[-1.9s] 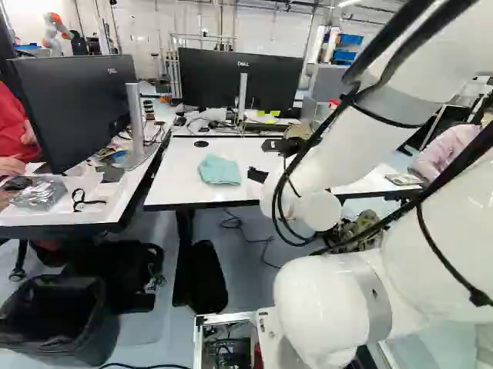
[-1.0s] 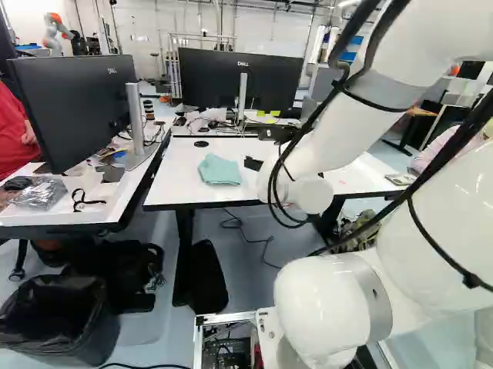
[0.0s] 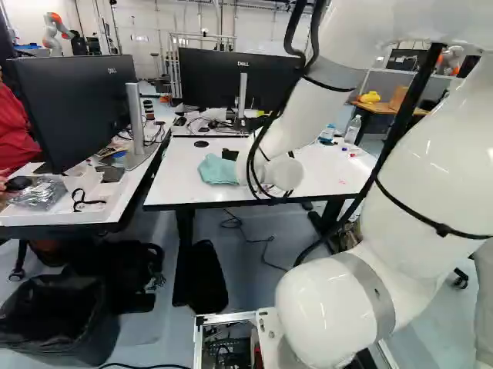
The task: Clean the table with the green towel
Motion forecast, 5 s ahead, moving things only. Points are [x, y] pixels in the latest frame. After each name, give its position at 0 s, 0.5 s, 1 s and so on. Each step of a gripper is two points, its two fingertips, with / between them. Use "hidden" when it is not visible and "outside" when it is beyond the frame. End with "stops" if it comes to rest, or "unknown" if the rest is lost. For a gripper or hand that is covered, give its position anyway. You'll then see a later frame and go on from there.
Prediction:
green towel: [220, 170] [220, 170] [220, 170] [220, 170] [219, 169] [219, 167] [227, 161] [239, 157] [250, 156] [255, 152] [260, 148]
robot's right gripper: [226, 151]/[257, 148] [215, 157]/[245, 153] [205, 167]/[235, 162] [205, 174]/[234, 168] [214, 172]/[223, 170] [217, 169]/[220, 168] [224, 161]/[227, 160] [236, 158]/[240, 158] [248, 158]/[252, 158] [256, 157]/[259, 156] [257, 148]/[260, 148]

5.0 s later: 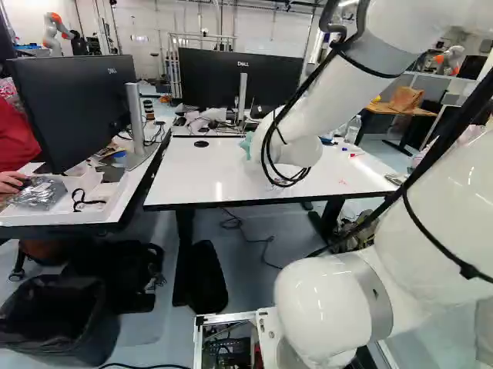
green towel: [260, 148] [261, 146] [263, 153] [265, 162] [268, 172] [270, 176] [273, 178] [275, 181] [275, 184] [277, 185] [287, 184]
robot's right gripper: [257, 148]/[260, 148] [257, 145]/[260, 145] [258, 154]/[262, 154] [261, 162]/[265, 161] [265, 170]/[269, 170] [273, 178]/[277, 178] [275, 177]/[279, 177] [275, 179]/[279, 179] [274, 187]/[278, 187] [274, 187]/[278, 187] [286, 187]/[289, 187]

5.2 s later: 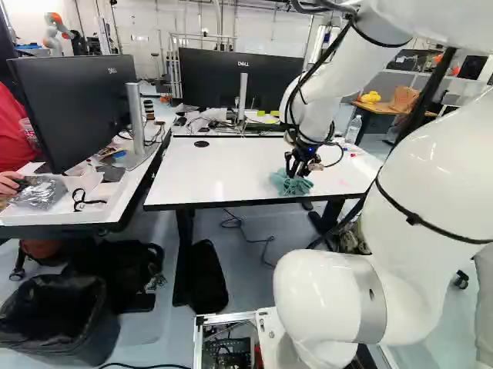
green towel: [291, 183] [293, 178] [284, 176] [276, 173] [267, 171] [264, 177] [260, 183] [266, 188] [277, 189] [281, 183] [275, 177]
robot's right gripper: [290, 185]/[294, 185] [292, 179]/[296, 179] [287, 172]/[290, 172] [276, 170]/[279, 170] [266, 172]/[270, 172] [258, 177]/[261, 177] [256, 185]/[260, 184] [264, 192]/[268, 192] [277, 192]/[281, 192] [283, 185]/[286, 185] [275, 178]/[278, 178]

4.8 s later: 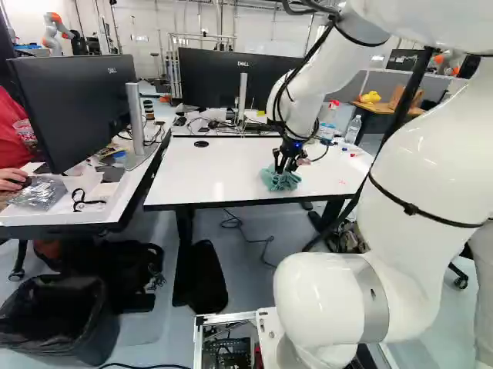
green towel: [280, 178] [268, 175] [257, 173] [254, 172] [249, 171] [242, 178] [240, 185] [241, 185] [252, 180] [263, 175] [267, 175]
robot's right gripper: [279, 181]/[282, 181] [267, 176]/[271, 176] [256, 176]/[259, 176] [256, 172]/[259, 172] [249, 170]/[252, 170] [242, 176]/[245, 175] [240, 184]/[244, 183] [240, 184]/[244, 183] [249, 176]/[253, 175] [262, 174]/[266, 173] [266, 172]/[270, 172]

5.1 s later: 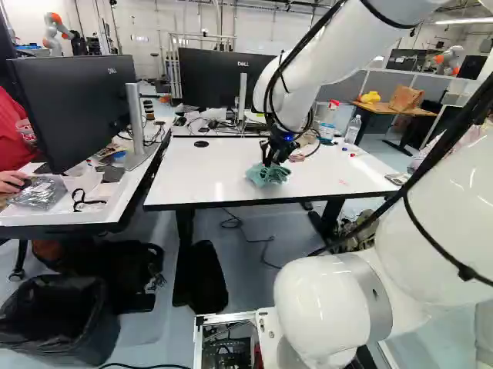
green towel: [267, 175] [266, 181] [266, 182] [267, 184] [274, 182] [281, 179] [281, 173] [273, 172] [264, 175] [258, 181] [263, 187]
robot's right gripper: [266, 172]/[270, 172] [265, 180]/[269, 179] [264, 184]/[268, 184] [265, 186]/[269, 186] [273, 186]/[276, 186] [281, 181]/[285, 181] [282, 174]/[285, 175] [272, 173]/[275, 173] [263, 176]/[266, 176] [257, 183]/[261, 183] [263, 190]/[266, 190]

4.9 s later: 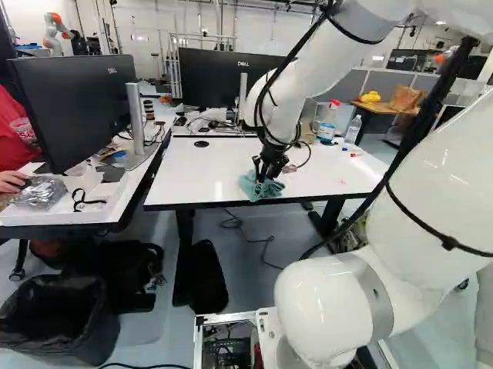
green towel: [260, 187] [273, 186] [280, 180] [280, 173] [271, 172] [262, 174] [255, 180] [255, 186] [257, 187] [251, 184] [240, 185]
robot's right gripper: [260, 189]/[264, 189] [272, 189]/[276, 189] [279, 182]/[283, 182] [280, 175]/[283, 176] [270, 172]/[273, 172] [261, 176]/[265, 176] [254, 182]/[258, 182] [255, 190]/[259, 190] [258, 192]/[262, 191] [252, 182]/[255, 182] [239, 183]/[242, 182]

